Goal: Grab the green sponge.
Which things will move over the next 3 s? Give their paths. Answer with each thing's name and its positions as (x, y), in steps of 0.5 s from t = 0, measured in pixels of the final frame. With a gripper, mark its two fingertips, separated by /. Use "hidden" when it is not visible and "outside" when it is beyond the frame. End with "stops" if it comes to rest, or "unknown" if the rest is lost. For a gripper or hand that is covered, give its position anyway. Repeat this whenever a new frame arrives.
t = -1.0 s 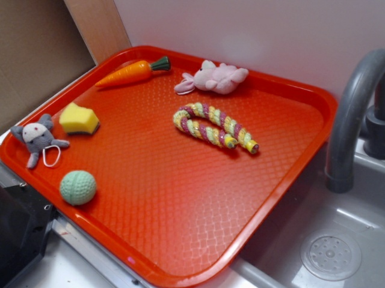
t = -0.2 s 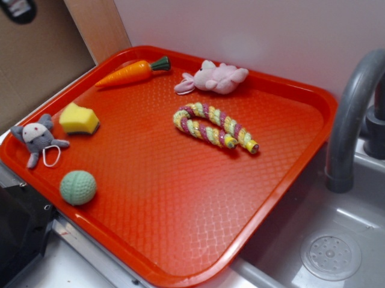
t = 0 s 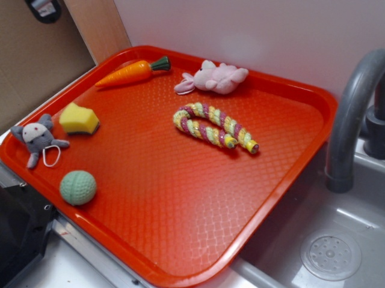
yellow and green sponge: (79, 119) (79, 119) (79, 119) (79, 120) (78, 121) (73, 105) (79, 75)
black robot gripper: (49, 20)/(66, 0) (63, 64)/(78, 36) (58, 107)/(75, 78) (60, 129)/(76, 100) (68, 143)/(78, 116) (79, 123)/(73, 102) (104, 81)/(77, 68)

